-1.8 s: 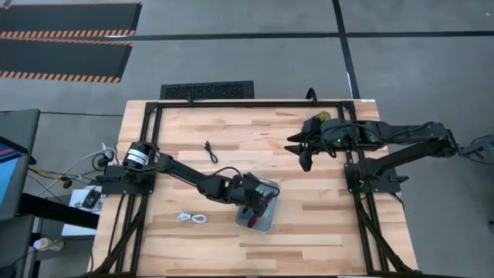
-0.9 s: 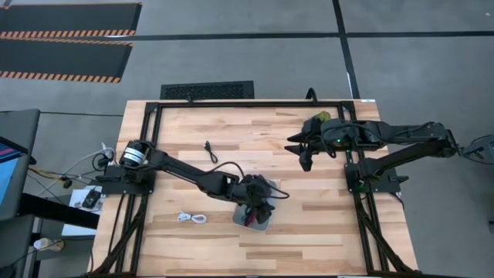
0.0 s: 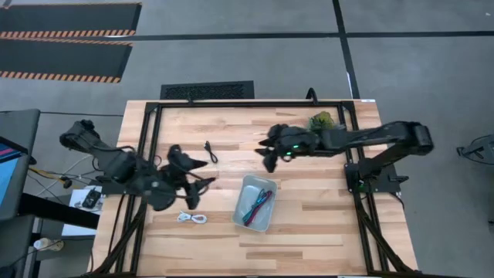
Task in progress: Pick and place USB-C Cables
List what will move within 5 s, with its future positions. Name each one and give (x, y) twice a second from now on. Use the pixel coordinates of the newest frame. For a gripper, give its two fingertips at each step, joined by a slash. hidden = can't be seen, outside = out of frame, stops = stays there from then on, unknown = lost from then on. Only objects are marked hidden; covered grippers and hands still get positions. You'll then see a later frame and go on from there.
black coiled cable: (211, 152) (211, 152) hidden hidden hidden hidden hidden (210, 152) (208, 144) (205, 123) (232, 96)
robot's left gripper: (208, 164)/(215, 177) (191, 155)/(200, 167) (185, 151)/(194, 162) stops
robot's right gripper: (255, 150)/(259, 143) (219, 151)/(224, 144) (208, 154)/(214, 148) (211, 154)/(219, 145) (208, 151)/(216, 143) (209, 153)/(217, 145) (207, 157)/(215, 149) (212, 157)/(216, 154) (212, 154)/(213, 154) (206, 129)/(206, 129) (228, 99)/(228, 98)

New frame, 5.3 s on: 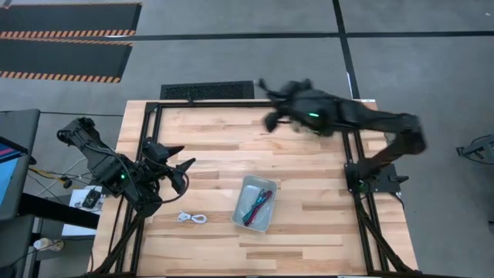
black coiled cable: (266, 90) (285, 143) (266, 148) (251, 153) stops
robot's left gripper: (185, 147)/(195, 158) (184, 145)/(194, 156) (189, 149)/(199, 159) (197, 150)/(208, 160) (220, 171)/(221, 182) (215, 145)/(214, 152) (236, 147)/(235, 161) (248, 150)/(247, 165) (247, 147)/(246, 162) (252, 149)/(250, 164) (251, 148)/(250, 159)
robot's right gripper: (267, 94)/(267, 94) (284, 145)/(284, 144) (253, 160)/(253, 160) (250, 156)/(250, 155) (250, 158)/(250, 157) stops

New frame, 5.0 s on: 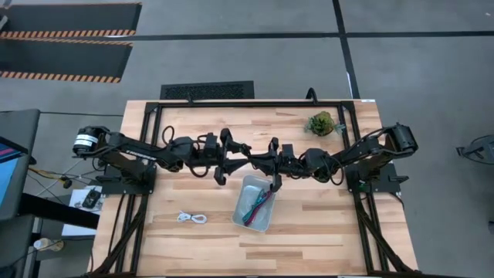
black coiled cable: (249, 156) (247, 154) (243, 152) (242, 161) hidden hidden hidden hidden hidden (244, 198) (244, 198)
robot's left gripper: (251, 148)/(250, 159) (251, 150)/(251, 152) (246, 149)/(246, 151) (244, 159)/(245, 161) (253, 191)/(254, 193) (252, 195)/(253, 196) (252, 197)/(254, 199) (251, 194)/(257, 204) (240, 187)/(244, 200) (190, 219)/(190, 234) (183, 218)/(184, 227)
robot's right gripper: (248, 159)/(248, 158) (248, 160)/(248, 158) (252, 162)/(252, 152) (279, 151)/(281, 142) (280, 157)/(282, 149) (279, 162)/(281, 155) stops

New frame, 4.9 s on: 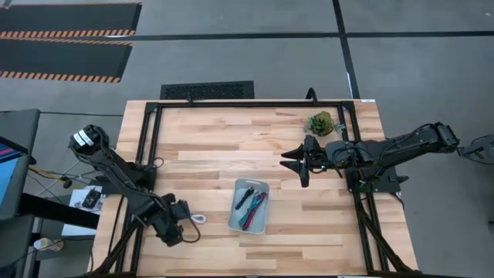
white coiled cable: (192, 218) (204, 209) (209, 202) (212, 198) (213, 196) (223, 180) (243, 150) stops
robot's left gripper: (181, 219)/(183, 230) (201, 200)/(202, 202) (225, 157)/(225, 157) (211, 187)/(211, 187) (202, 218)/(202, 218) (211, 196)/(211, 196) (236, 143)/(236, 143) (227, 135)/(227, 135) (203, 141)/(206, 149) (201, 146)/(206, 156) (200, 148)/(205, 159)
robot's right gripper: (280, 163)/(281, 155) (280, 163)/(281, 155) (280, 162)/(281, 155) (280, 163)/(282, 155) (280, 163)/(282, 156) (281, 163)/(283, 156) (280, 156)/(282, 150) (265, 149)/(270, 141) (246, 149)/(252, 138) stops

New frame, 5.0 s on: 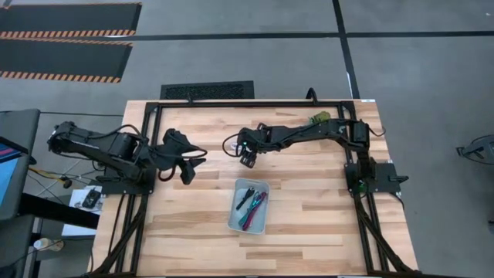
white coiled cable: (243, 150) (243, 150) (243, 149) (245, 144) (246, 138) (247, 113) (270, 119) (285, 131) (277, 137) (269, 143) (261, 149)
robot's left gripper: (200, 148)/(205, 159) (199, 150)/(205, 160) (198, 150)/(204, 160) (198, 150)/(203, 160) (198, 150)/(204, 160) (199, 148)/(205, 158) (207, 144)/(212, 155) (208, 142)/(213, 153) (224, 148)/(227, 161) (239, 149)/(240, 160) (249, 151)/(249, 161)
robot's right gripper: (245, 152)/(251, 141) (247, 156)/(254, 146) (249, 157)/(254, 148) (252, 155)/(253, 154) (248, 147)/(248, 147) (249, 121)/(249, 120) (272, 119)/(272, 119) (290, 143)/(290, 143) (280, 147)/(280, 147) (266, 149)/(266, 149) (260, 156)/(260, 156)

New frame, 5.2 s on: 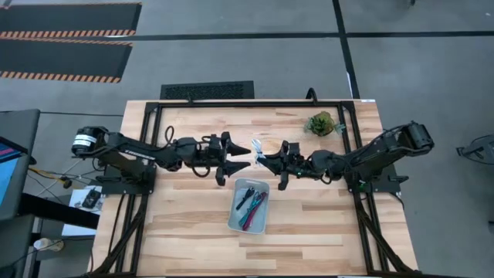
white coiled cable: (258, 152) (253, 156) (243, 161) (241, 161) (242, 159) (229, 155) (239, 176) (248, 193) (251, 197) stops
robot's left gripper: (251, 152)/(250, 163) (251, 150)/(250, 165) (251, 152)/(250, 166) (251, 156)/(251, 158) (250, 158)/(250, 159) (236, 154)/(236, 155) (241, 177)/(241, 177) (248, 198)/(248, 199) (251, 204)/(251, 204) (250, 201)/(251, 203) (250, 198)/(254, 205)
robot's right gripper: (257, 159)/(257, 158) (253, 163)/(253, 163) (242, 170)/(242, 170) (242, 170)/(242, 169) (242, 172)/(243, 165) (265, 163)/(265, 153) (293, 155)/(293, 146) (292, 163)/(292, 154) stops

